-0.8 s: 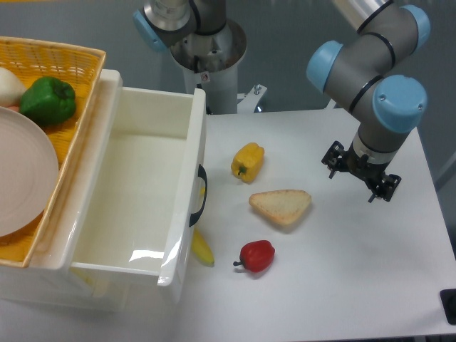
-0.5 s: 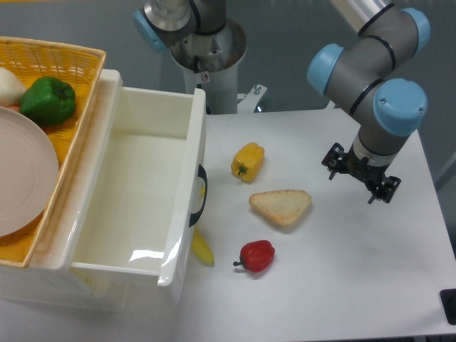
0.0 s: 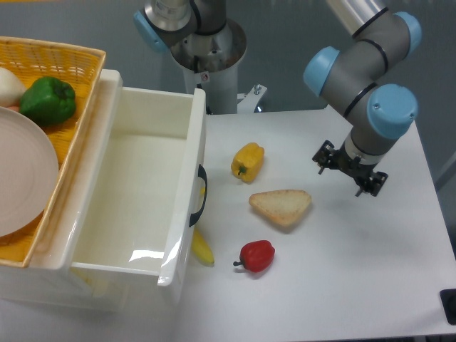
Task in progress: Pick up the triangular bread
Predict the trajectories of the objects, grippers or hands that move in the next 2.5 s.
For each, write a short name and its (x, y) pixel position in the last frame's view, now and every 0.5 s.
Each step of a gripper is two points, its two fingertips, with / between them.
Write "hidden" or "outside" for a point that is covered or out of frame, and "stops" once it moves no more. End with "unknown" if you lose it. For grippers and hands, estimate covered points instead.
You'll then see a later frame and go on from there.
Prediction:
triangular bread slice: (282, 206) (282, 206) (282, 206) (284, 207) (291, 206) (296, 204)
gripper: (359, 192)/(324, 172) (330, 192)/(300, 172) (321, 201)/(291, 180) (305, 199)/(297, 194) (309, 196)/(309, 196) (326, 187)/(326, 187)

